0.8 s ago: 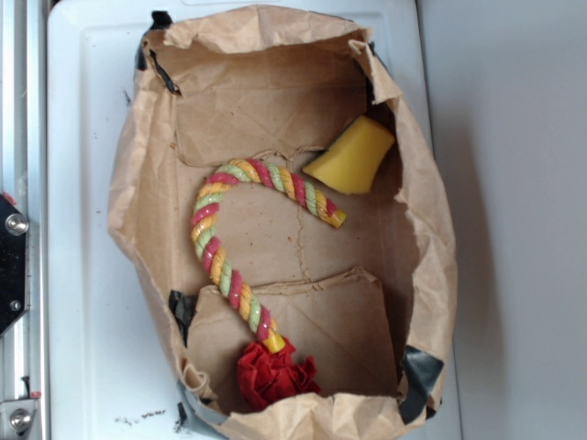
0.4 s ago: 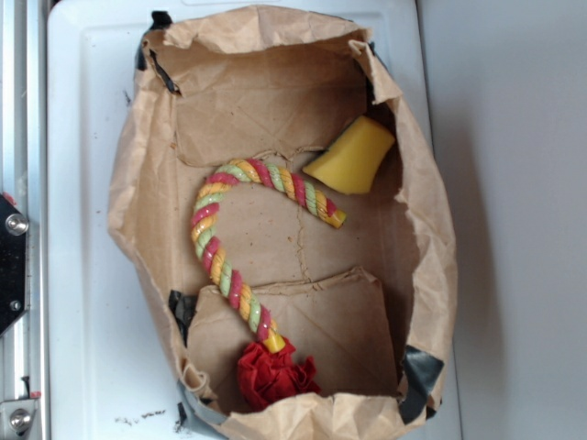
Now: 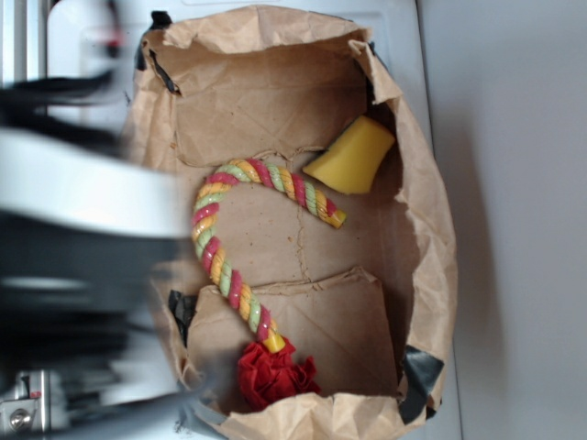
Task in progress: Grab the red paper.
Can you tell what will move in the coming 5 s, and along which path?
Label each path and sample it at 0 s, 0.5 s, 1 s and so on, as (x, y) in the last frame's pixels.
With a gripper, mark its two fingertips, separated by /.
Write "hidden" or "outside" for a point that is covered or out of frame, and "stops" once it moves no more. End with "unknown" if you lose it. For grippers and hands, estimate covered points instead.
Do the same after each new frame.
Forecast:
robot's right gripper: (103, 156)/(129, 288) (327, 148)/(337, 256) (357, 161)/(317, 248) (354, 158)/(309, 243) (361, 171)/(310, 252) (380, 171)/(305, 227) (397, 194)/(315, 236) (380, 245)/(291, 279) (371, 277)/(279, 304) (367, 281)/(276, 306) (387, 332)/(299, 339)

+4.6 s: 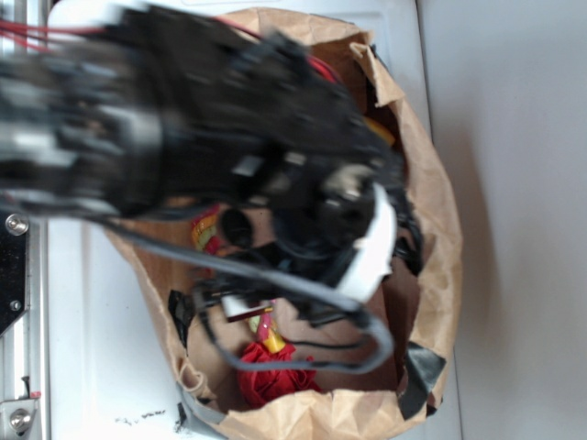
crumpled red paper: (275, 374) (275, 374) (275, 374) (275, 378) (275, 384) (273, 390) (264, 399) (258, 403) (244, 400) (224, 380) (236, 342)
robot's right gripper: (376, 285)/(286, 307) (384, 343)/(295, 348) (361, 391)/(268, 384) (338, 433)/(247, 416) (328, 435)/(244, 418) (335, 435)/(255, 419) outside/(242, 435) outside/(246, 438) (304, 430)/(251, 426) (304, 349)/(269, 360) (286, 285)/(264, 308)

